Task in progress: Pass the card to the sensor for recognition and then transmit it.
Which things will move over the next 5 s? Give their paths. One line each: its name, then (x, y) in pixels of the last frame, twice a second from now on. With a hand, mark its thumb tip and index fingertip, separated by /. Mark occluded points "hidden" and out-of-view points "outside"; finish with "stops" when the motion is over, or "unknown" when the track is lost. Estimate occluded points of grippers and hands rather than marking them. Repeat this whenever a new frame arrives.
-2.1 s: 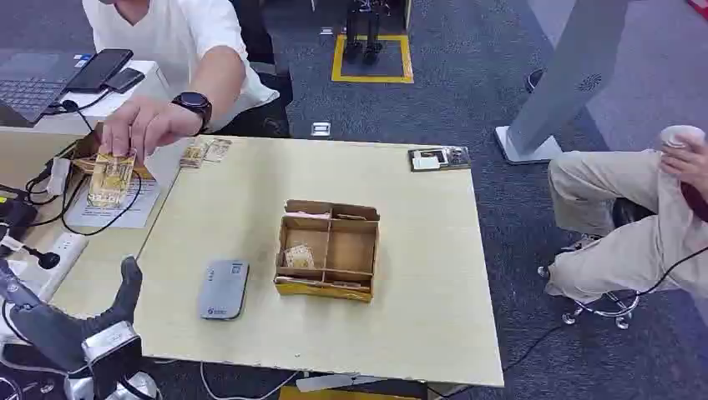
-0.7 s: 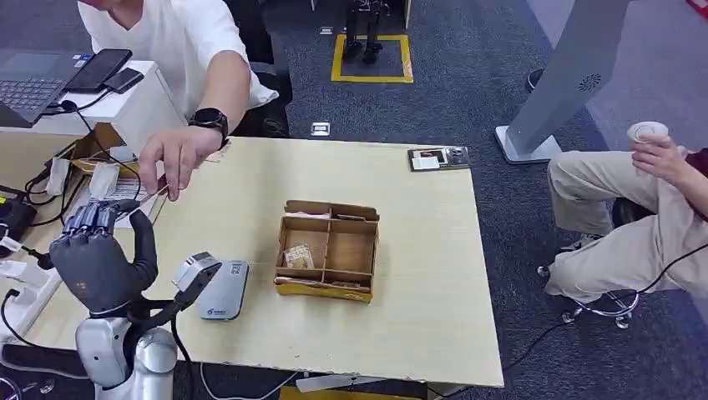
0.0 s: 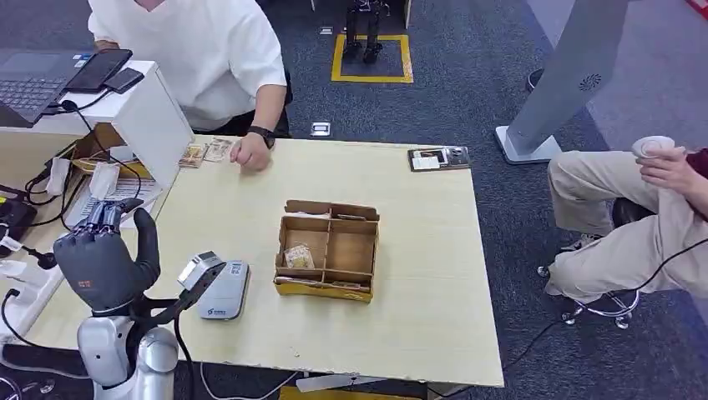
gold hotel card: (122, 215) (120, 217) (110, 228) (123, 243) (141, 260) (165, 275) (179, 281) (193, 287) (201, 289) (205, 288) (209, 286)
grey card reader: (223, 290) (223, 290) (223, 290) (223, 290) (223, 290) (225, 290) (231, 291) (237, 291) (240, 292) stops
white paper cup: (654, 156) (652, 188) (639, 208) (629, 214) (625, 219) stops
robot hand: (140, 211)/(137, 201) (137, 214)/(134, 204) (125, 229)/(121, 219) (132, 248)/(127, 238) (146, 262)/(139, 253) (169, 278)/(163, 268) (185, 283)/(179, 274) (201, 289)/(194, 279) (210, 290)/(204, 280) (214, 289)/(209, 279) (219, 287)/(215, 277)
human hand with wristwatch on the right: (236, 150)/(233, 160) (233, 155)/(229, 169) (232, 156)/(229, 171) stops
human hand on the left: (114, 49)/(102, 50) (66, 29)/(49, 27) (88, 45)/(88, 58) (87, 42)/(88, 56) (92, 40)/(95, 54) (89, 39)/(88, 52) (88, 41)/(85, 56) (86, 42)/(83, 60) (85, 45)/(81, 64) (85, 48)/(80, 66) (88, 50)/(81, 68)
bystander's hand: (653, 152)/(638, 160) (653, 185)/(638, 189) (641, 205)/(628, 214) (634, 211)/(621, 220) (630, 216)/(617, 225) (628, 218)/(615, 228) stops

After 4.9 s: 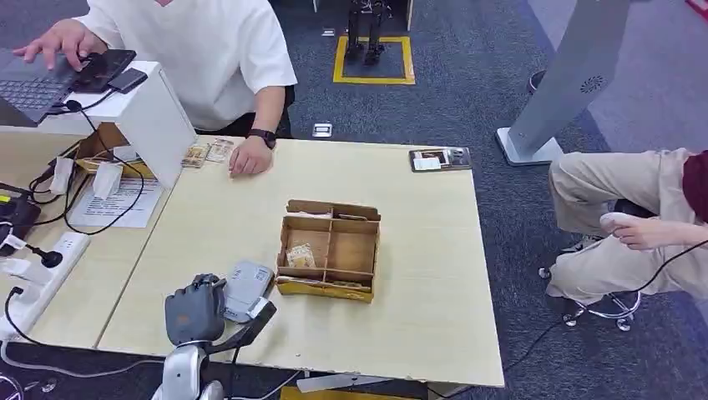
gold hotel card: (208, 287) (215, 282) (207, 272) (149, 250) (132, 241) (147, 222) (165, 189) (148, 182) (167, 177) (186, 171) (258, 157)
white paper cup: (619, 225) (637, 207) (655, 185) (669, 154) (643, 135) (611, 123) (596, 122) (587, 128) (606, 128) (624, 128) (701, 134)
robot hand: (218, 288)/(214, 278) (224, 283)/(220, 272) (214, 274)/(206, 264) (149, 254)/(128, 249) (131, 245)/(113, 239) (147, 224)/(127, 220) (167, 191)/(144, 186) (147, 183)/(128, 175) (160, 193)/(118, 169) (174, 202)/(108, 164) (175, 206)/(87, 178)
human hand with wristwatch on the right: (234, 158)/(231, 176) (236, 160)/(233, 178) (237, 161)/(234, 179) (233, 159)/(230, 177) (232, 159)/(230, 177) (232, 159)/(229, 177) (237, 155)/(237, 172) (157, 149)/(179, 177) (174, 157)/(186, 176) (190, 166)/(193, 176) (258, 146)/(262, 150)
human hand on the left: (85, 50)/(79, 69) (98, 50)/(93, 67) (105, 49)/(101, 65) (88, 44)/(86, 62) (75, 57)/(68, 78) (75, 60)/(67, 81) (124, 35)/(129, 45) outside outside outside outside
bystander's hand: (624, 220)/(608, 229) (637, 201)/(622, 207) (652, 180)/(637, 183) (665, 149)/(651, 152) (639, 128)/(626, 134) (607, 118)/(594, 122) (597, 115)/(583, 119) (586, 123)/(572, 127) (604, 124)/(590, 128) (622, 125)/(607, 129) (702, 120)/(689, 136)

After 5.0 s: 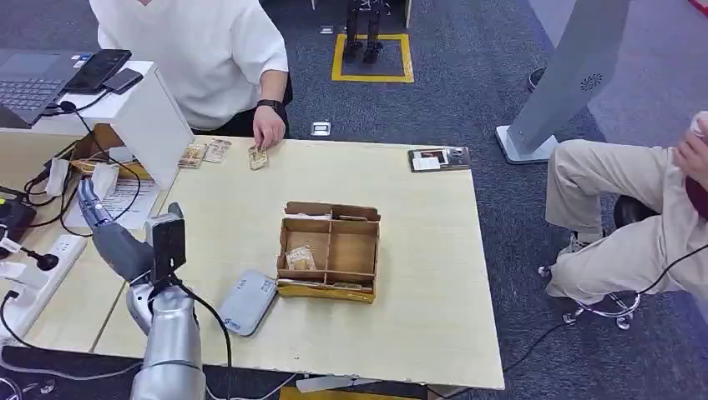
white paper cup: (701, 134) hidden hidden hidden (704, 148) (700, 146) (693, 144) (688, 142) (685, 146) (681, 149) (677, 151)
robot hand: (175, 206)/(87, 178) (195, 217)/(85, 175) (240, 252)/(136, 199) (288, 280)/(221, 228) (336, 308)/(307, 258) (351, 312)/(344, 263) (345, 299)/(349, 252) (341, 289)/(355, 244) (344, 295)/(363, 248) (345, 304)/(368, 258) (345, 312)/(370, 267)
human hand with wristwatch on the right: (258, 146)/(262, 150) (253, 151)/(263, 148) (243, 145)/(249, 152) (233, 143)/(236, 152) (222, 142)/(222, 152) (217, 140)/(216, 151) (216, 138)/(215, 149) (215, 137)/(213, 148) (213, 136)/(211, 147) (206, 123)/(202, 130) (180, 82)/(171, 78)
bystander's hand: (702, 120)/(689, 136) (706, 155)/(704, 166) (706, 155)/(698, 164) (706, 143)/(698, 152) (706, 131)/(698, 141) (702, 125)/(692, 135) (696, 124)/(683, 132) (691, 124)/(675, 131) (687, 128)/(671, 133) (681, 131)/(666, 137) (677, 134)/(663, 140)

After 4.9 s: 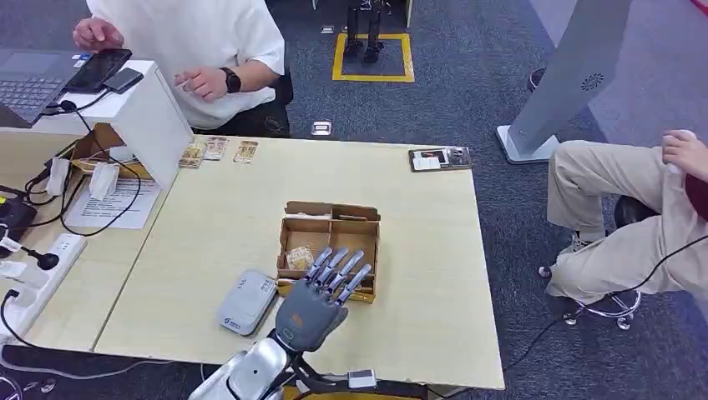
black smartphone: (97, 70) (113, 60) (128, 50) stops
white paper cup: (678, 150) (674, 152) (670, 155) (670, 155) (670, 156) (669, 156) (667, 156) stops
robot hand: (345, 312)/(370, 266) (345, 316)/(370, 271) (344, 320)/(370, 275) (334, 309)/(355, 262) (323, 298)/(340, 250) (322, 298)/(339, 249) (321, 297)/(337, 249) (318, 296)/(329, 263) (315, 294)/(321, 277) (319, 299)/(329, 249) (317, 302)/(327, 250)
human hand with wristwatch on the right: (184, 86)/(175, 81) (164, 64)/(157, 69) (144, 42)/(139, 57) (148, 40)/(136, 57) (152, 38)/(133, 57) (153, 39)/(134, 58) (154, 40)/(135, 59) (154, 40)/(136, 59) (155, 40)/(136, 59) (146, 44)/(135, 60) (154, 41)/(137, 59)
human hand on the left: (115, 38)/(103, 39) (127, 36)/(117, 41) (138, 35)/(131, 43) (137, 35)/(132, 44) (135, 35)/(134, 45) (135, 35)/(133, 45) (135, 35)/(132, 45) (136, 37)/(133, 47) stops
bystander's hand: (678, 134)/(664, 139) (673, 136)/(659, 143) (668, 139)/(654, 146) (669, 139)/(655, 147) (669, 139)/(656, 149) (668, 141)/(653, 149) (666, 143)/(650, 148) stops

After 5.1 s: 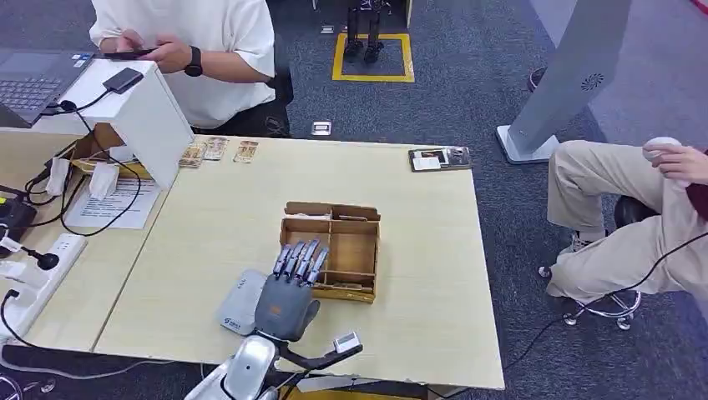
black smartphone: (129, 53) (131, 52) (132, 51) (127, 49) (123, 46) (117, 56) (105, 71) stops
white paper cup: (663, 157) (664, 157) (665, 157) (664, 157) (664, 158) (663, 161) (664, 156) (659, 160) (653, 165) (648, 169) (648, 170)
robot hand: (316, 303)/(326, 250) (298, 290)/(295, 234) (300, 290)/(298, 233) (303, 288)/(303, 241) (305, 287)/(308, 250) (305, 283)/(311, 269) (308, 284)/(313, 271) (301, 280)/(299, 253) (294, 277)/(286, 235) (287, 273)/(272, 217) (304, 290)/(309, 240)
human hand with wristwatch on the right: (156, 41)/(137, 59) (156, 40)/(137, 59) (157, 42)/(138, 57) (153, 36)/(138, 54) (149, 30)/(137, 51) (164, 43)/(155, 56) (171, 52)/(165, 60) (196, 81)/(191, 90) (221, 111)/(216, 121) (246, 140)/(242, 151) (246, 140)/(242, 151)
human hand on the left: (139, 40)/(133, 50) (139, 39)/(134, 49) (137, 39)/(134, 49) (127, 34)/(117, 47) (116, 29)/(101, 46) (113, 33)/(96, 49) (94, 40)/(104, 51) outside outside outside outside
bystander's hand: (663, 145)/(647, 151) (664, 147)/(649, 154) (664, 146)/(648, 152) (664, 146)/(649, 154) (664, 147)/(650, 155) (662, 150)/(647, 158) (662, 144)/(648, 154) (656, 147)/(643, 157) (650, 151)/(638, 160) (644, 155)/(633, 164) (645, 154)/(633, 164)

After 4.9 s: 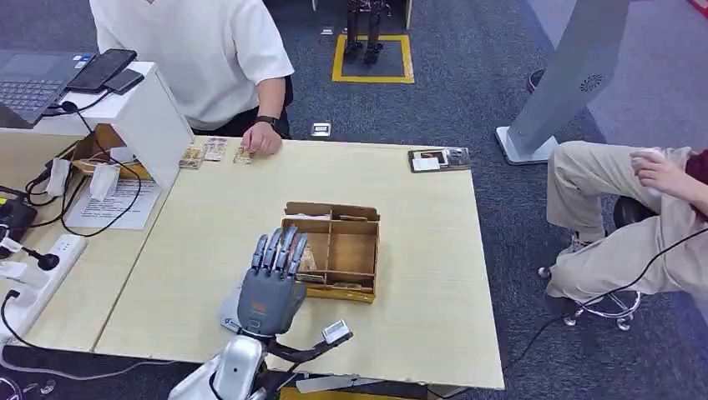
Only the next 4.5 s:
white paper cup: (648, 170) (647, 169) (646, 168) (644, 168) (643, 169) (642, 169) (641, 169) (641, 170) (641, 171) (666, 146)
robot hand: (302, 286)/(304, 235) (311, 306)/(326, 256) (309, 305)/(323, 255) (296, 295)/(301, 242) (296, 295)/(302, 244) (304, 299)/(311, 250) (301, 295)/(307, 256) (302, 296)/(304, 278) stops
bystander's hand: (645, 155)/(633, 165) (644, 154)/(633, 164) (643, 152)/(632, 164) (639, 155)/(628, 166) (638, 157)/(627, 166) (638, 158)/(627, 167) (637, 158)/(626, 167) (637, 159)/(626, 168) (637, 160)/(626, 169) (664, 136)/(650, 146)

